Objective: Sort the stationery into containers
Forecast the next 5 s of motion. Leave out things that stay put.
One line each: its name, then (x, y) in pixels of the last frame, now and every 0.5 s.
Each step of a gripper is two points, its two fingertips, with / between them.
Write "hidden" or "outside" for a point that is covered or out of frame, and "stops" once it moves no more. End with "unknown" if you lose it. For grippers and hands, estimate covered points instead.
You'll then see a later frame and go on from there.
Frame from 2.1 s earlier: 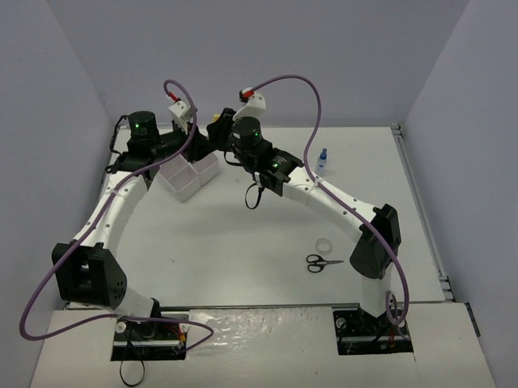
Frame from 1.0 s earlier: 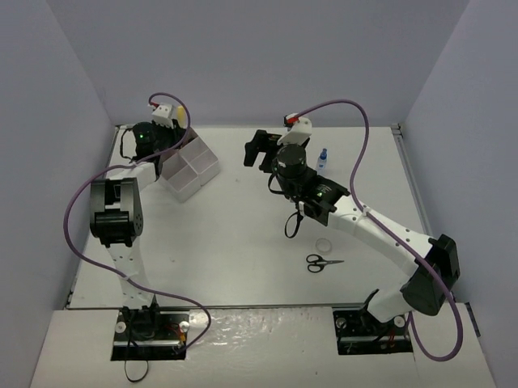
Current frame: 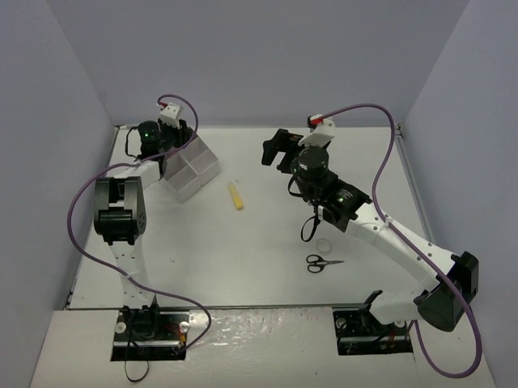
yellow highlighter: (235, 196) (245, 206) (249, 211) (248, 211) hidden (212, 154) (205, 156) (196, 159) (186, 147) (175, 135) (179, 136)
robot's left gripper: (184, 127)/(192, 130) (187, 117)/(196, 120) (182, 114)/(195, 117) (177, 130)/(191, 133) (176, 137)/(190, 140) (192, 144)/(207, 148) (192, 146)/(207, 148) (196, 142)/(200, 143) (192, 140)/(197, 141) (174, 112)/(179, 113) (180, 108)/(185, 110)
robot's right gripper: (266, 142)/(295, 146) (259, 158)/(289, 155) (246, 211)/(267, 203) (242, 221)/(262, 212) (253, 217)/(259, 214) (227, 172)/(233, 168) (202, 175)/(209, 171) (199, 176)/(206, 172) (188, 177)/(216, 161) (220, 179)/(249, 165) (237, 176)/(266, 165)

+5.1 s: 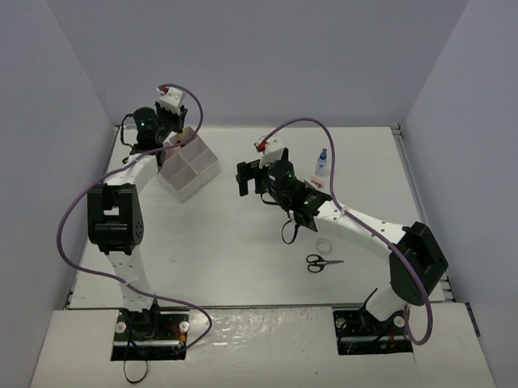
clear tape roll: (324, 246) (324, 246) (324, 246) (324, 246) (324, 246) (323, 244) (321, 240) (304, 225) (246, 178) (215, 179) (207, 175)
robot's left gripper: (182, 108)/(186, 110) (186, 123)/(190, 125) (181, 123)/(197, 131) (171, 103)/(191, 110) (176, 135)/(194, 144) (179, 152)/(196, 160) (179, 152)/(197, 161) (182, 156)/(199, 164) (190, 165)/(204, 174) (193, 173)/(207, 181) (192, 174)/(205, 179)
robot's right gripper: (237, 176)/(266, 166) (241, 178)/(270, 168) (245, 177)/(275, 167) (285, 176)/(316, 175) (334, 222)/(346, 227) (330, 241)/(340, 246) (325, 246)/(333, 250) (320, 236)/(323, 237) (254, 175)/(257, 175) (218, 177)/(220, 177) (210, 174)/(213, 174)

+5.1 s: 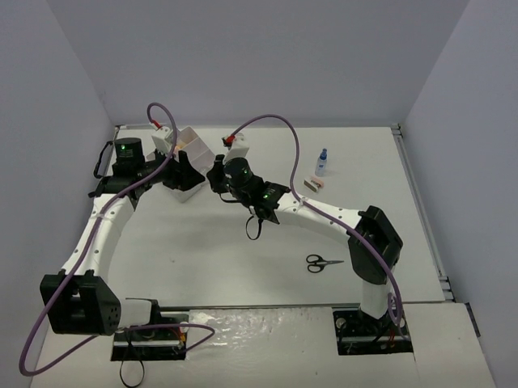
robot's left gripper: (192, 173)/(204, 177) (195, 171)/(200, 172) (198, 174)/(204, 176) (193, 173)/(198, 174) (163, 170)/(168, 171) (153, 180)/(160, 182) (146, 176)/(152, 177) (147, 175)/(153, 177) (156, 170)/(161, 173) (167, 164)/(172, 167) (169, 161)/(174, 164)
robot's right gripper: (208, 174)/(211, 174) (204, 175)/(207, 175) (206, 175)/(208, 174) (207, 176)/(230, 172) (270, 174)/(294, 174) (286, 180)/(310, 182) (291, 180)/(314, 182) (294, 180)/(317, 182) stops

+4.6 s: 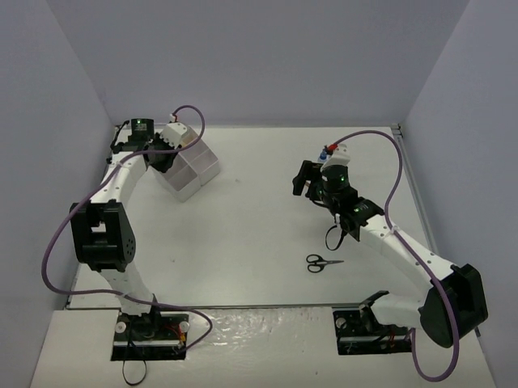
small pink stapler: hidden hidden (314, 184) (314, 184) (314, 184) hidden hidden hidden (242, 167) (210, 168) (210, 166)
robot's left gripper: (167, 162)/(172, 166) (168, 161)/(174, 166) (166, 158)/(181, 170) (175, 149)/(191, 159) (177, 152)/(193, 161) (180, 154)/(196, 163) (180, 155)/(197, 163) (187, 158)/(202, 164) (202, 147)/(217, 152) (201, 154)/(215, 156) (205, 157)/(211, 157)
robot's right gripper: (295, 180)/(318, 182) (296, 181)/(320, 184) (317, 182)/(334, 187) (319, 182)/(333, 183) (310, 193)/(324, 191) (307, 190)/(319, 188) (312, 189)/(315, 188) (288, 187)/(291, 186) (228, 169)/(231, 166) (211, 177)/(214, 175) (210, 174)/(213, 172)

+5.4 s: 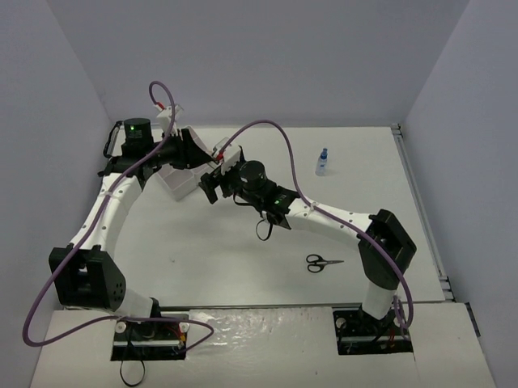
small pink stapler: (210, 163) hidden hidden hidden hidden hidden hidden hidden (169, 151) stops
robot's left gripper: (204, 157)/(211, 157) (188, 136)/(196, 139) (184, 143)/(191, 147) (184, 143)/(194, 149) (181, 135)/(200, 143) (172, 120)/(193, 131) (165, 142)/(185, 150) (139, 153)/(161, 156) (131, 152)/(153, 153) stops
robot's right gripper: (200, 183)/(222, 165) (217, 186)/(242, 168) (245, 180)/(273, 166) (261, 178)/(290, 168) (317, 147)/(348, 152) (315, 158)/(341, 160) (318, 157)/(326, 158) (276, 146)/(284, 144) (199, 134)/(207, 130) (200, 152)/(208, 149) (197, 157)/(214, 150)

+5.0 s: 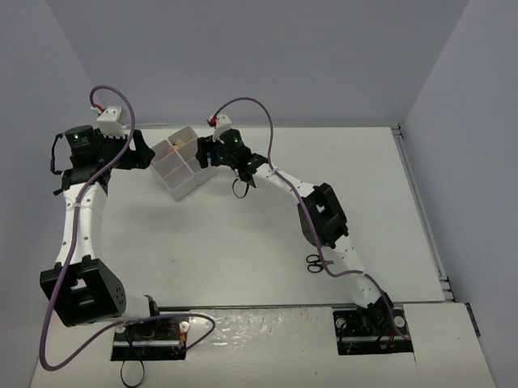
black-handled scissors: (323, 263) (323, 263) (323, 263) (323, 263) (320, 260) (320, 257) (316, 251) (309, 237) (303, 225) (298, 214) (289, 192)
robot's left gripper: (131, 151)/(153, 153) (135, 150)/(157, 152) (140, 153)/(161, 153) (141, 151)/(161, 152) (141, 151)/(161, 152) (141, 151)/(161, 152) (141, 151)/(161, 152) (143, 151)/(163, 152) (146, 151)/(165, 153) (154, 153)/(172, 156) (167, 155)/(184, 162)
robot's right gripper: (198, 158)/(215, 151) (272, 158)/(280, 157) (308, 246)/(313, 246) (306, 252)/(312, 252) (302, 254)/(307, 254) (302, 253)/(305, 254) (298, 247)/(300, 247) (293, 234)/(295, 234) (286, 216)/(289, 217) (281, 204)/(284, 204) (269, 172)/(271, 173)

